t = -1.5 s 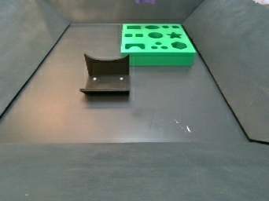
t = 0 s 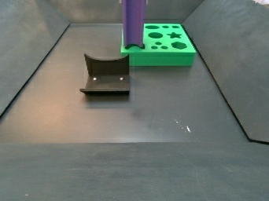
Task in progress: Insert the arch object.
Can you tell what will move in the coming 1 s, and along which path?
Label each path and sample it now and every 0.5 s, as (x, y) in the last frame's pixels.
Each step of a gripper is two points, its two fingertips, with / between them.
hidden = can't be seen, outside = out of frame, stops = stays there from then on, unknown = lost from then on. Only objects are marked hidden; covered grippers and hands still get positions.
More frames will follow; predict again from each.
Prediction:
robot gripper: (121, 3)/(147, 4) (121, 7)/(148, 7) (123, 18)/(148, 18)

